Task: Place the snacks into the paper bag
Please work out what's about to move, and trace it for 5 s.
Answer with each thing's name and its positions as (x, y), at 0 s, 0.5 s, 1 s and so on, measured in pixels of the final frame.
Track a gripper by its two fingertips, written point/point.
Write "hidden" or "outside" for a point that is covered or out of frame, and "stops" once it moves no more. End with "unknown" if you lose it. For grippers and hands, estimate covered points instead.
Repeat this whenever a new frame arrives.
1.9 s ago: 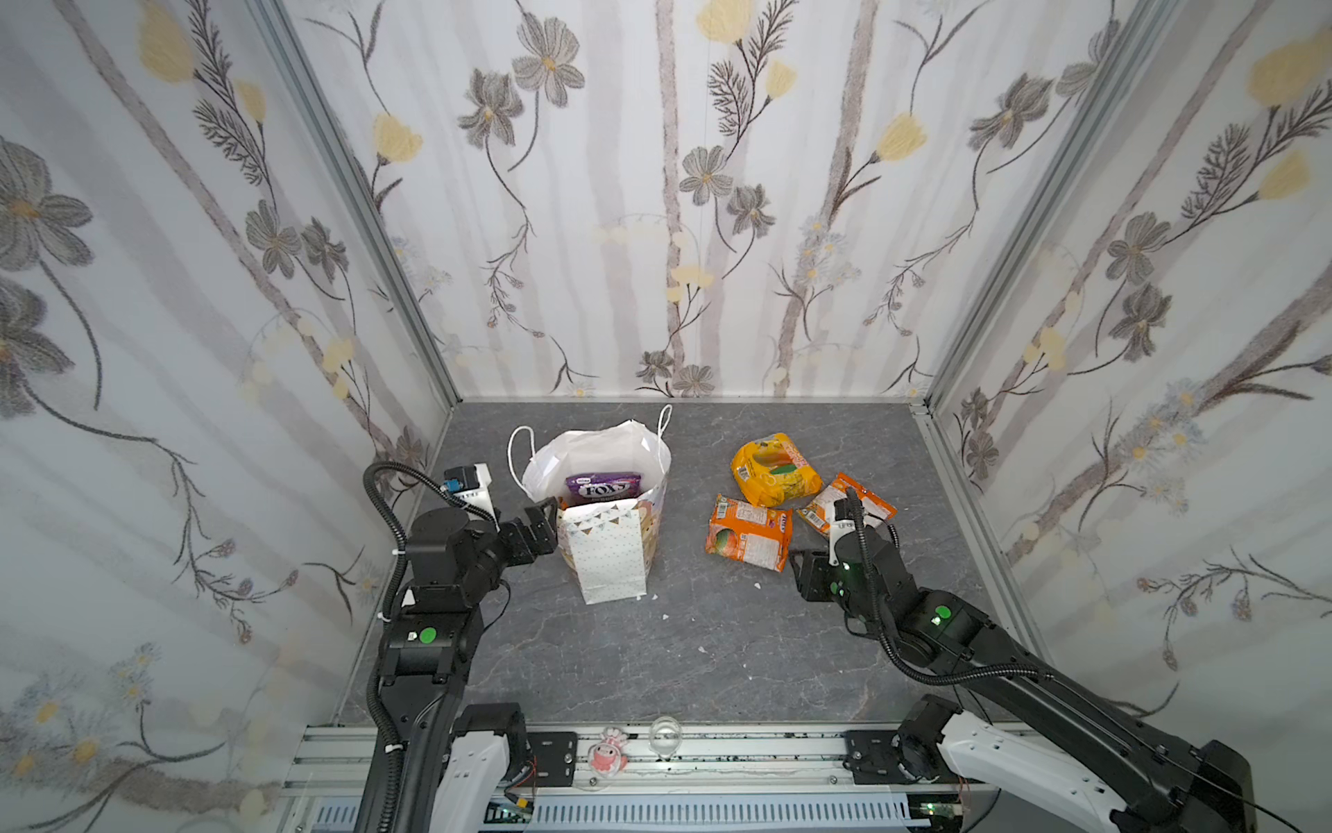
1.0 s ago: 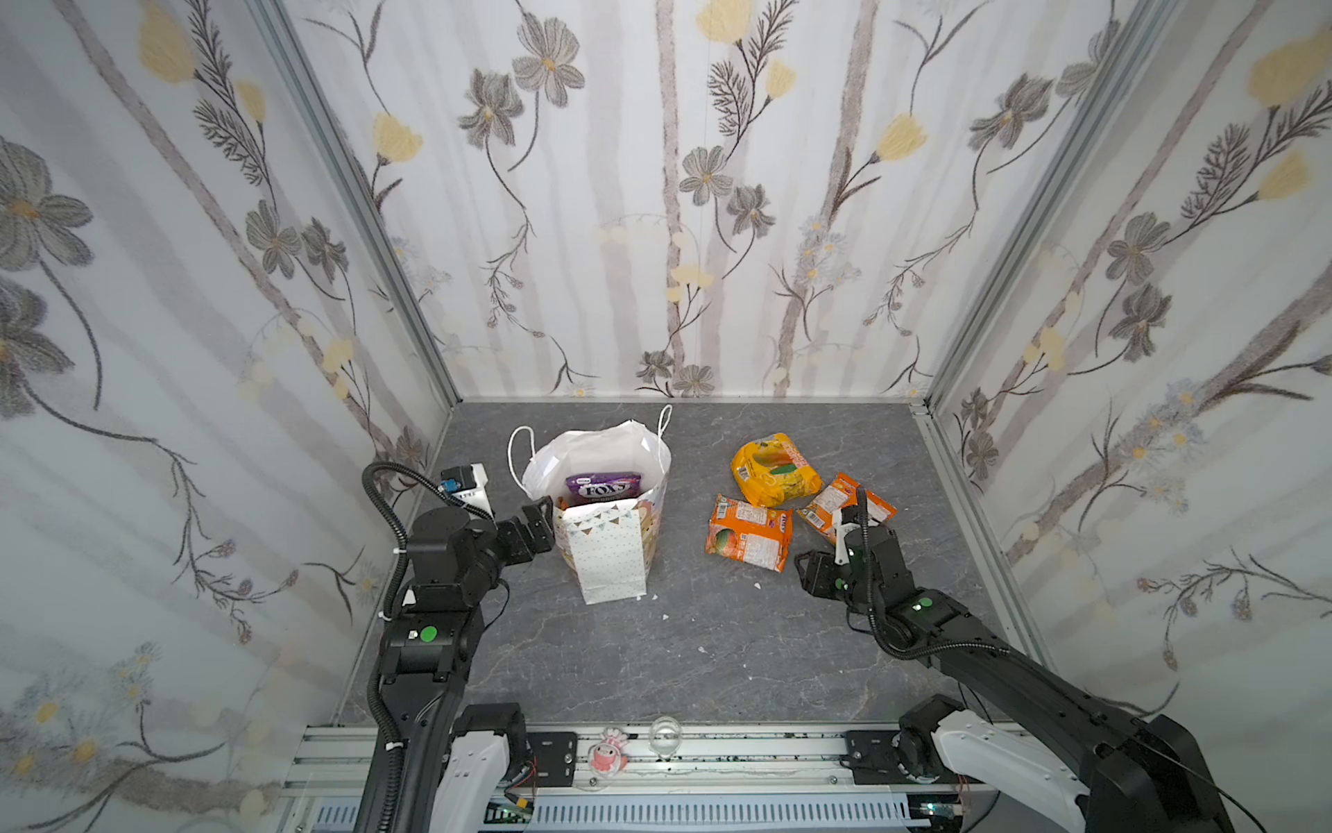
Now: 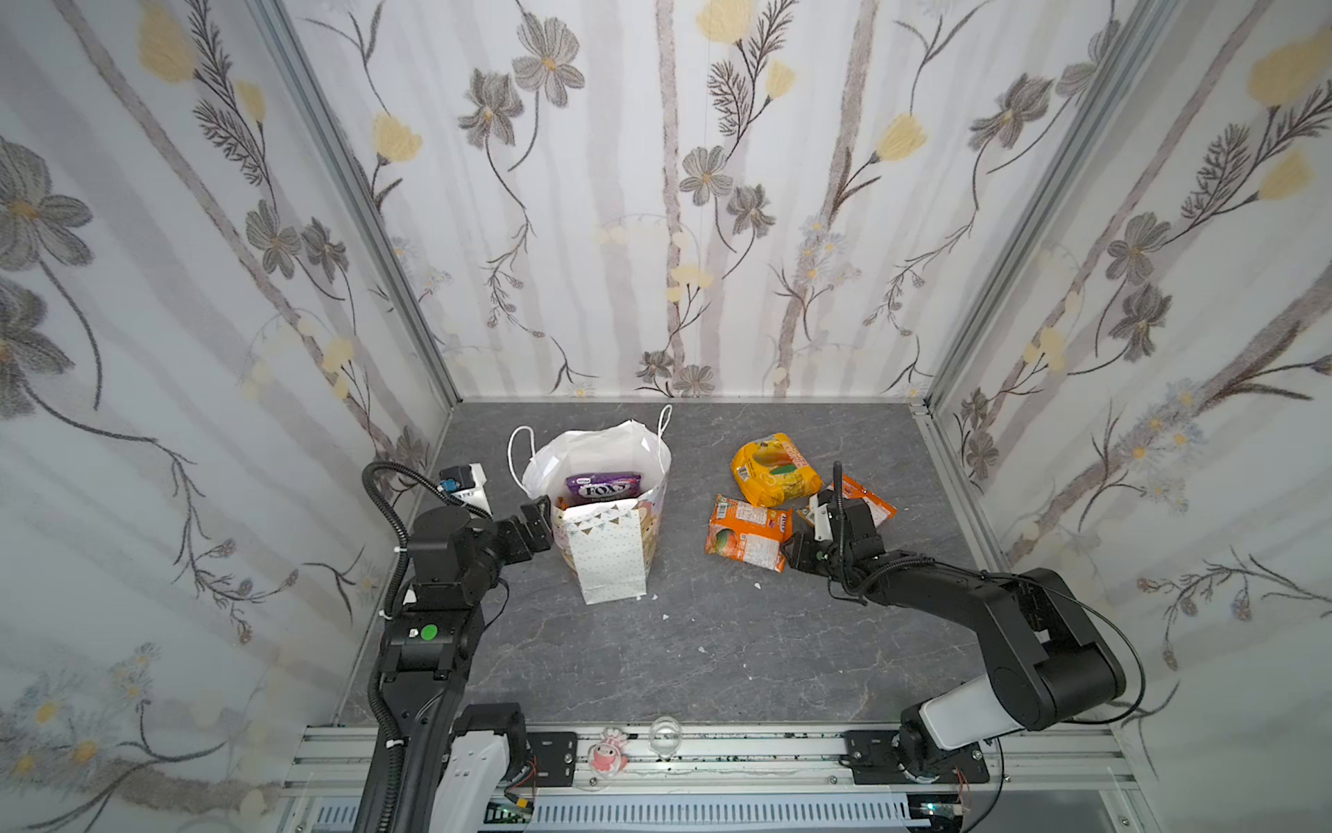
orange snack packet: (749, 533) (749, 533) (749, 533) (753, 529) (761, 519) (760, 509) (745, 494) (718, 469) (668, 425) (591, 425) (602, 429)
robot's right gripper: (780, 548)/(796, 552) (781, 548)/(791, 551) (781, 551)/(782, 551) (783, 539)/(783, 539) (781, 515)/(781, 515) (763, 487)/(763, 487) (737, 468)/(738, 468) (705, 449)/(705, 449) (653, 404)/(654, 404) (591, 411)/(592, 411) (594, 410)/(594, 409)

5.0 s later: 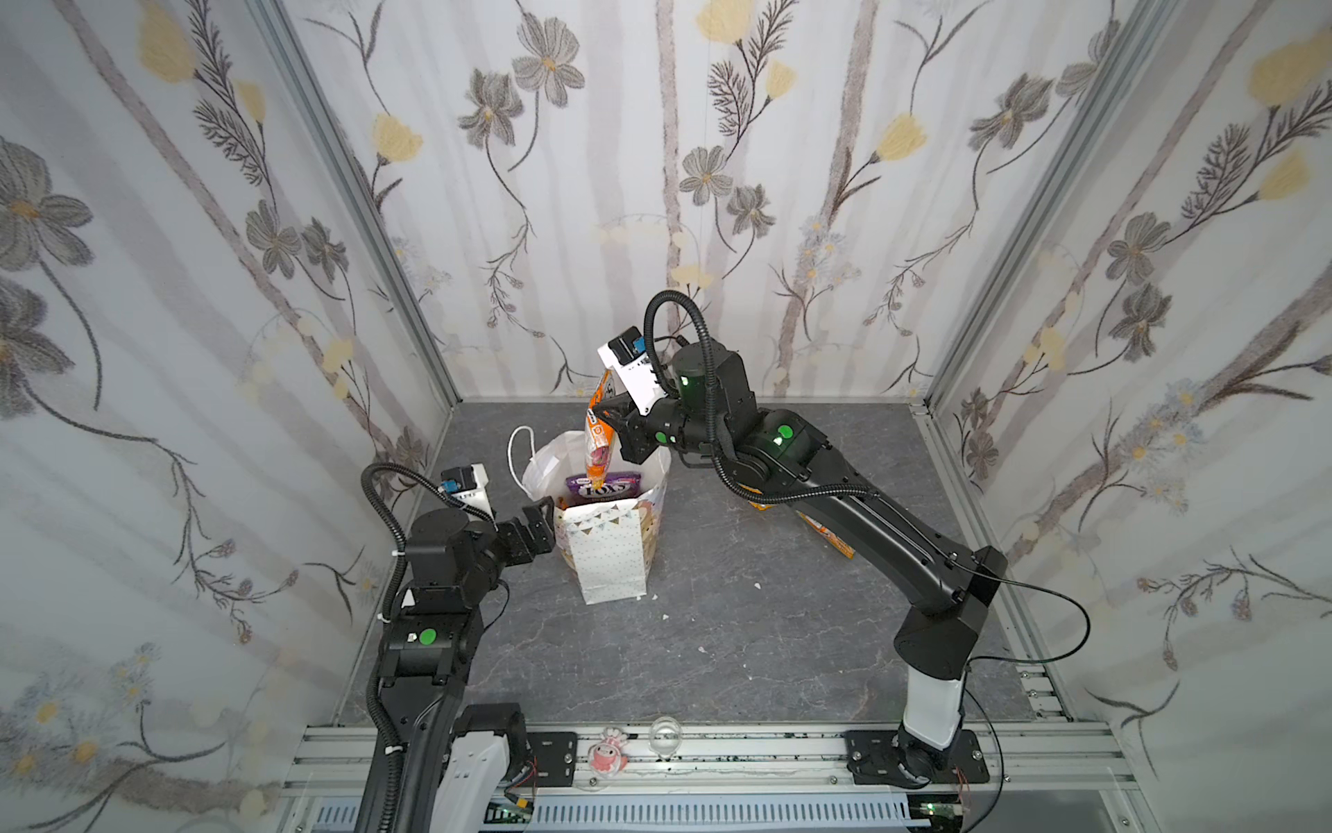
orange snack packet: (602, 429) (614, 439) (631, 437) (636, 449) (629, 463) (615, 475) (630, 476) (620, 487) (606, 498) stops
robot's right gripper: (594, 410)/(594, 409) (609, 416)/(609, 416) (625, 409)/(625, 409) (628, 423)/(628, 422) (620, 441)/(620, 440) (613, 448)/(614, 448) (626, 442)/(626, 441) (615, 456)/(616, 456) (571, 475)/(587, 457) (570, 464)/(583, 449) (640, 474)/(658, 458)

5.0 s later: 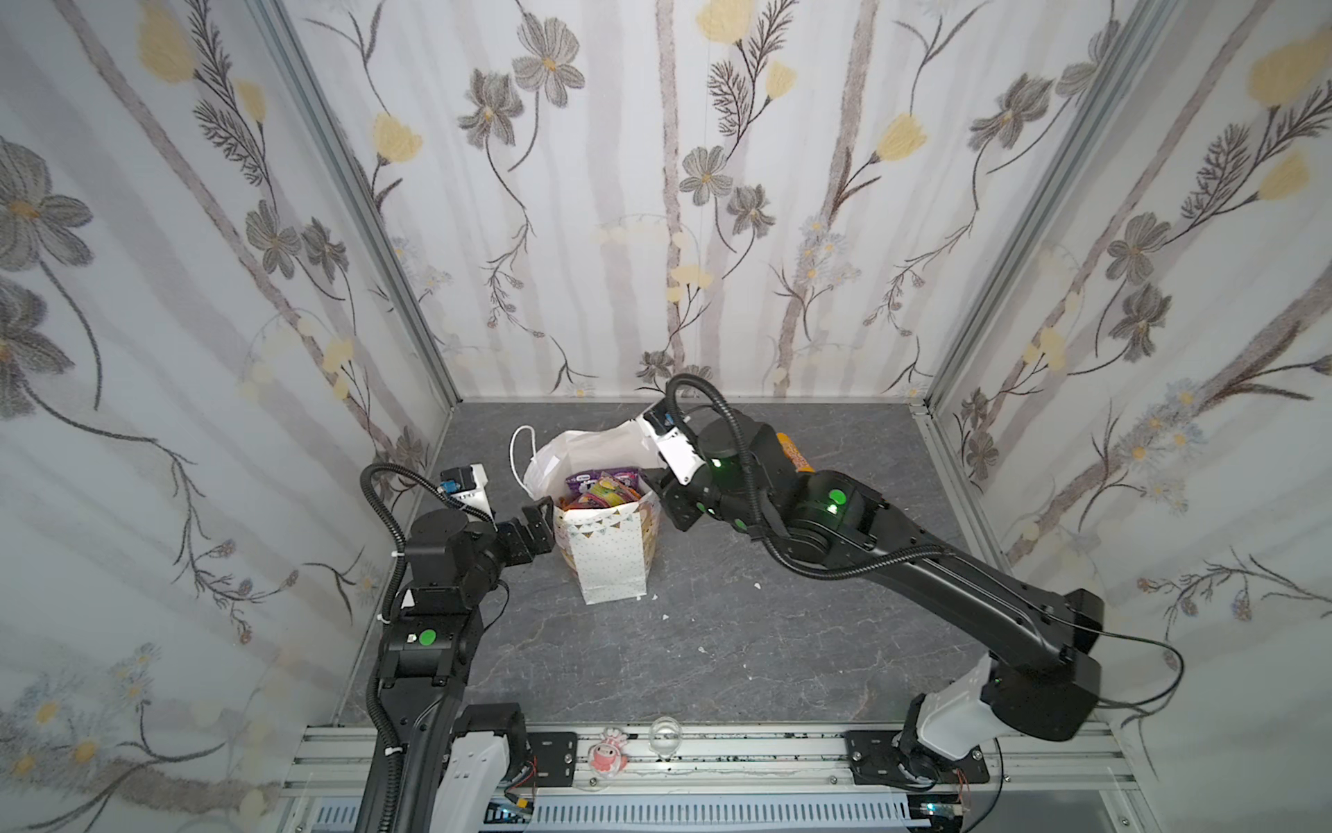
orange and yellow snack packet: hidden (847, 514) (847, 514) (847, 514) (847, 514) (847, 514) (847, 514) (844, 516) (835, 520) (827, 529) (825, 532)
robot's right gripper: (640, 474)/(658, 458) (748, 515)/(771, 504) (776, 524)/(800, 518) (785, 531)/(809, 525) (799, 538)/(819, 532) (797, 539)/(813, 532) (806, 538)/(819, 532) (813, 533)/(817, 531) (816, 522)/(816, 522) (810, 505)/(810, 505) (789, 541)/(808, 535)

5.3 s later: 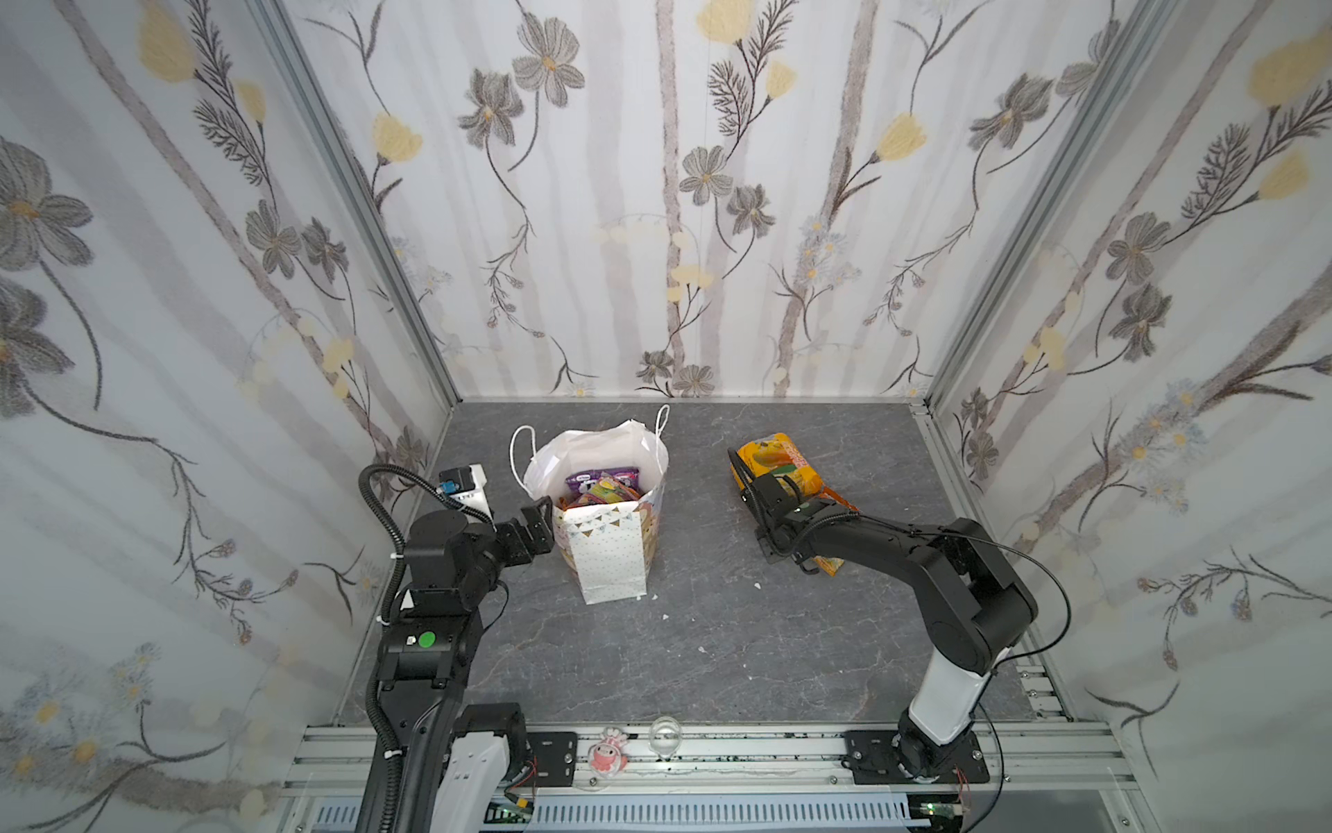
orange and yellow snack packet: (824, 533) (821, 532) (817, 528) (806, 519) (772, 493) (737, 454) (724, 444) (699, 425) (674, 416) (641, 425) (607, 443)
robot's right gripper: (778, 540)/(797, 532) (785, 536)/(795, 531) (792, 522)/(793, 522) (782, 502)/(782, 502) (765, 469)/(765, 469) (743, 430)/(743, 430) (726, 414)/(726, 414) (703, 395)/(703, 395) (678, 383)/(679, 382) (627, 385)/(627, 385) (597, 404)/(597, 403)

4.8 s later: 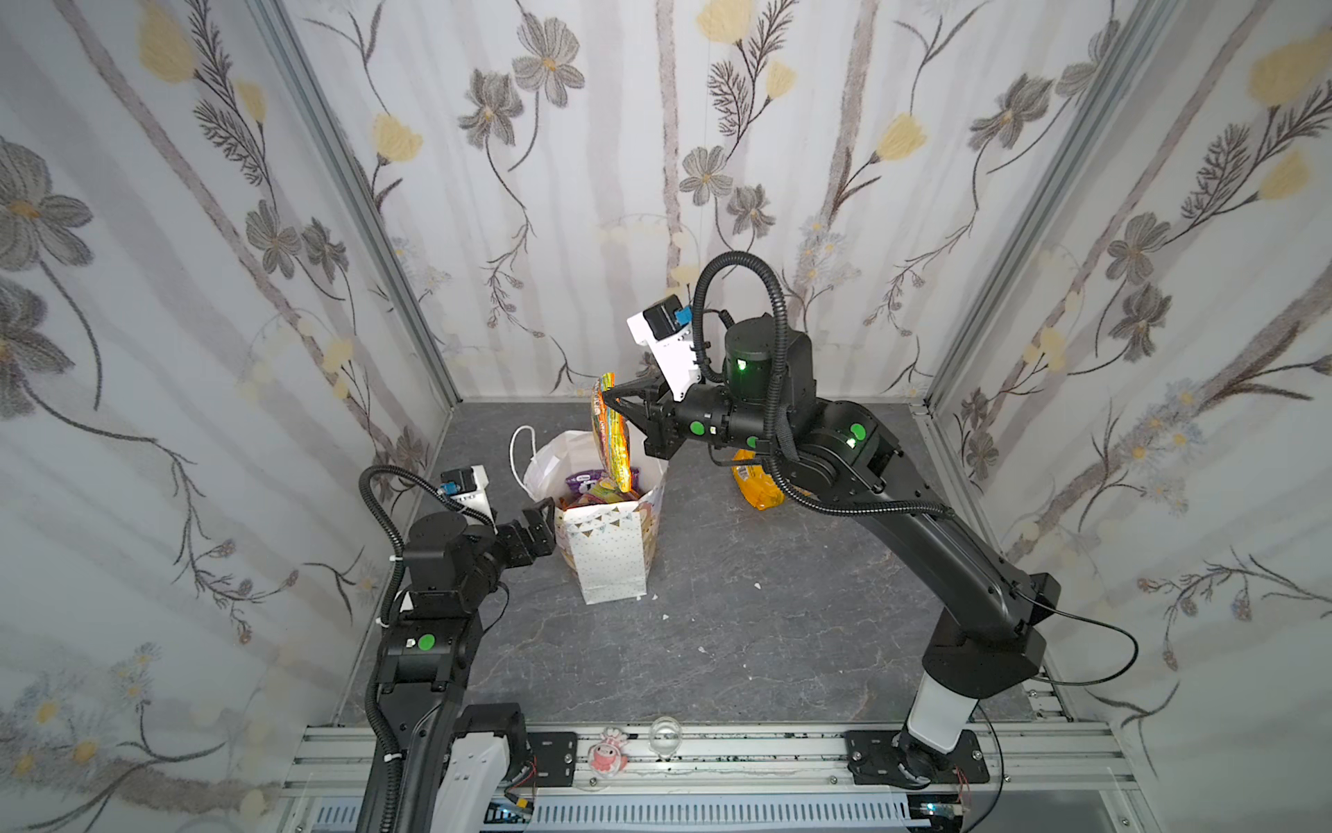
orange and yellow snack packet: (614, 435) (596, 455) (583, 465) (590, 462) (610, 464) (627, 470) (629, 484) stops
robot's right gripper: (605, 397)/(605, 396) (584, 424)/(584, 424) (571, 438)/(572, 437) (595, 422)/(595, 422) (621, 425)/(630, 421) (609, 431)/(626, 421) (627, 446)/(634, 442) (625, 468)/(627, 467) (614, 436)/(623, 431) (625, 440)/(642, 429) (617, 459)/(627, 452)

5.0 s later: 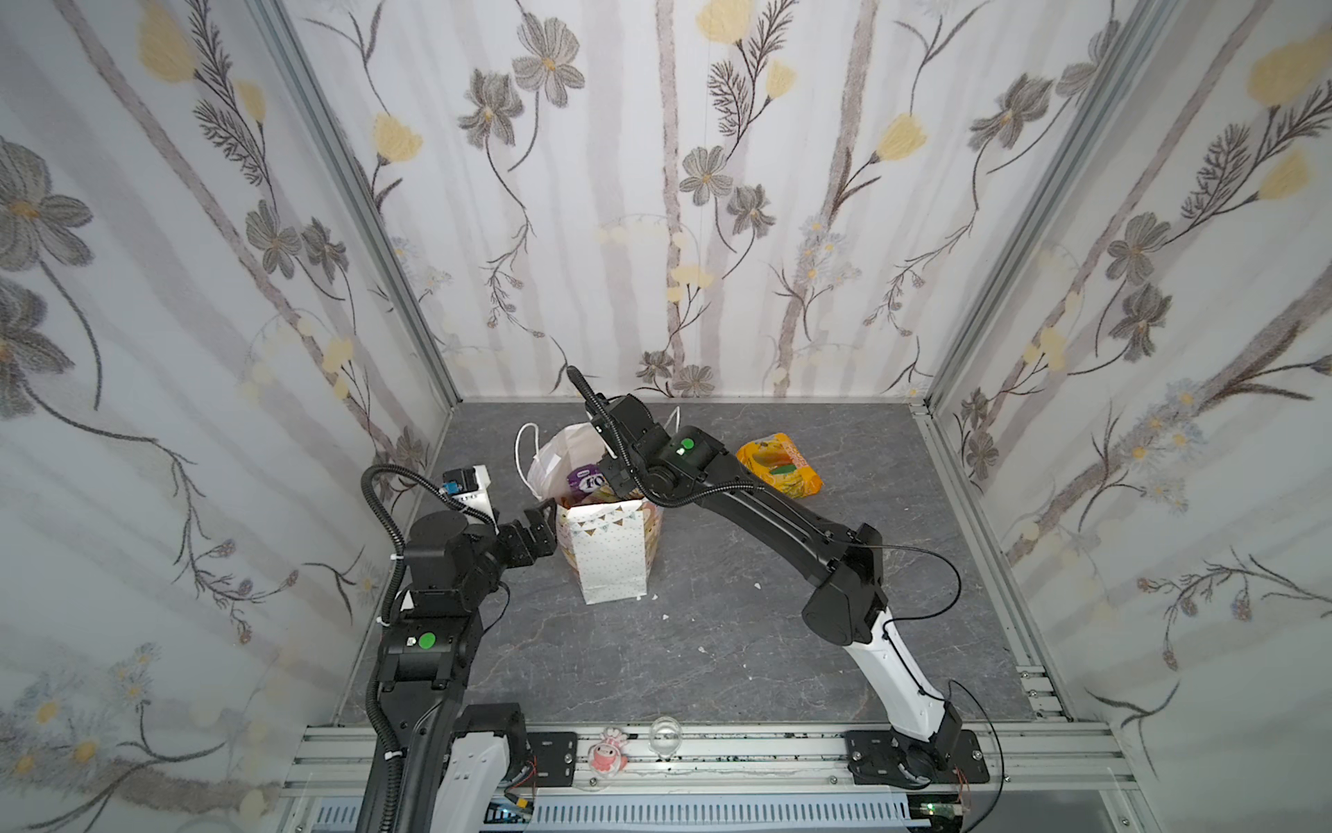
robot's right gripper: (617, 459)/(627, 452) (601, 433)/(616, 422) (708, 470)/(736, 456) (781, 520)/(810, 515) (757, 516)/(782, 514) (747, 510)/(766, 510) (742, 501)/(757, 501) (743, 497)/(752, 498) (751, 494)/(751, 494) (750, 488)/(750, 488) (751, 472)/(751, 472)

